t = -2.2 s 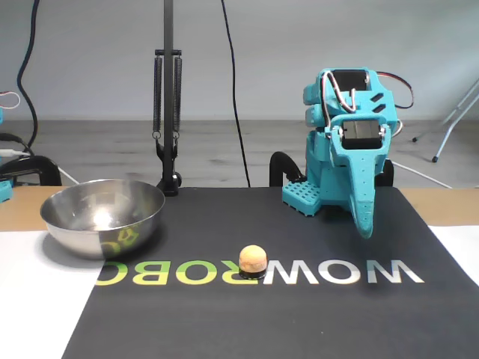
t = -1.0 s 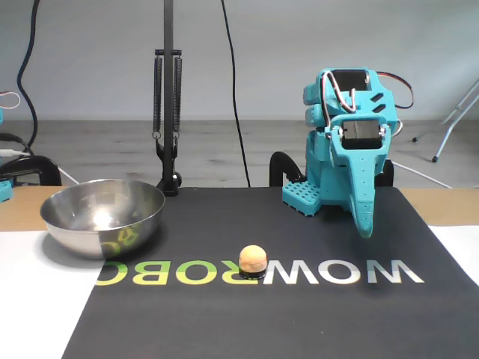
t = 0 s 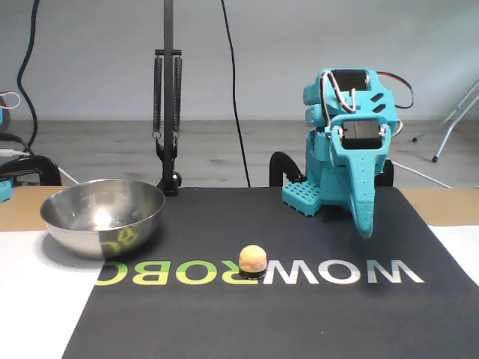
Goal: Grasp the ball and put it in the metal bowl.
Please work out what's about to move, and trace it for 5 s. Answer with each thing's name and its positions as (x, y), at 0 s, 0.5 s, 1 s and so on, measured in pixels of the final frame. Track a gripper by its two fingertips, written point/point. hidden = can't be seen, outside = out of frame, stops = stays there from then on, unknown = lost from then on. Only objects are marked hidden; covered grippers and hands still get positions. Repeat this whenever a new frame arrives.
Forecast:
gripper: (366, 233)/(366, 233) (366, 233)/(366, 233) (366, 234)/(366, 234) (366, 234)/(366, 234) (365, 234)/(365, 234) (355, 202)/(355, 202) (352, 163)/(352, 163) (351, 175)/(351, 175) (353, 189)/(353, 189) stops

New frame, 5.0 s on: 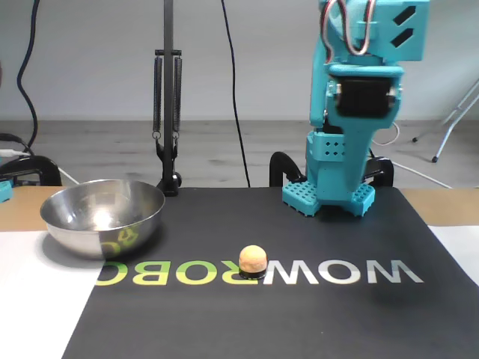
gripper: (356, 190)/(356, 190) (355, 201)/(355, 201) (354, 203)/(354, 203) (350, 222)/(350, 222) (342, 215)/(342, 215) (330, 215)/(330, 215) (322, 219)/(322, 219) (319, 211)/(319, 211) (307, 229)/(307, 229) (289, 226)/(289, 226) (272, 223)/(272, 223)

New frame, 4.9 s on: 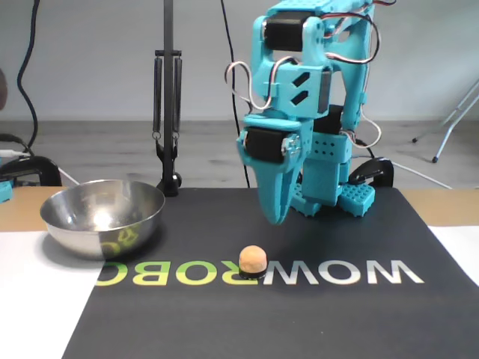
gripper: (278, 223)/(278, 223) (259, 225)/(259, 225) (257, 226)/(257, 226) (251, 227)/(251, 227) (248, 228)/(248, 228) (248, 236)/(248, 236) (251, 237)/(251, 237) (251, 238)/(251, 238) (251, 235)/(251, 235) (251, 235)/(251, 235) (251, 236)/(247, 237)

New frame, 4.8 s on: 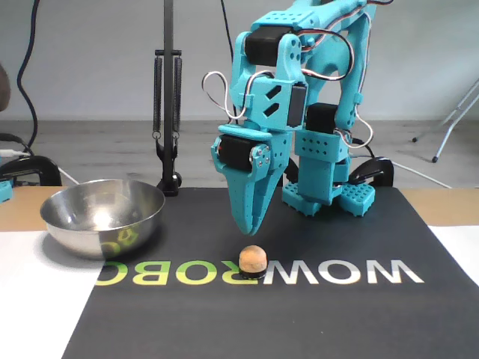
gripper: (251, 235)/(251, 235) (251, 237)/(238, 242) (257, 240)/(245, 245) (255, 241)/(243, 246) (253, 242)/(237, 248) (260, 239)/(234, 253) (255, 237)/(227, 251) (251, 239)/(223, 251) (252, 241)/(224, 254) (256, 244)/(229, 259) (256, 250)/(229, 267)

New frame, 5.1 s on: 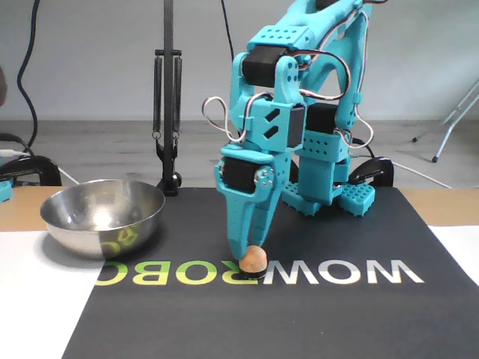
gripper: (256, 250)/(229, 267) (262, 253)/(237, 271) (262, 254)/(236, 272) (260, 255)/(234, 272) (260, 255)/(234, 272) (260, 255)/(234, 272) (259, 256)/(240, 269) (259, 256)/(240, 269) (260, 255)/(232, 274) (266, 257)/(240, 277) (270, 259)/(246, 280)

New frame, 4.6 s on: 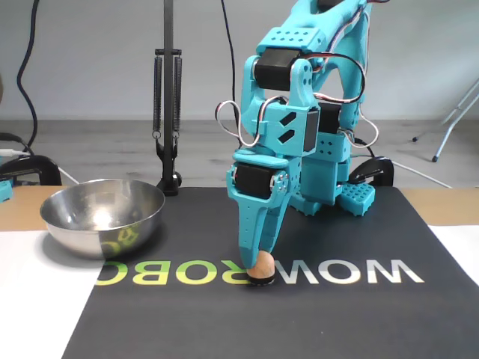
orange ball with black base: (260, 267) (260, 266) (260, 266) (260, 266) (260, 265) (256, 257) (251, 236) (241, 212) (223, 192) (196, 186) (162, 184)
gripper: (266, 257)/(240, 277) (271, 261)/(246, 282) (270, 262)/(246, 283) (270, 263)/(249, 281) (270, 262)/(249, 281) (266, 260)/(243, 277) (257, 235)/(230, 251) (255, 209)/(229, 224) (235, 193)/(203, 202) (202, 179)/(161, 182) (177, 188)/(133, 189)

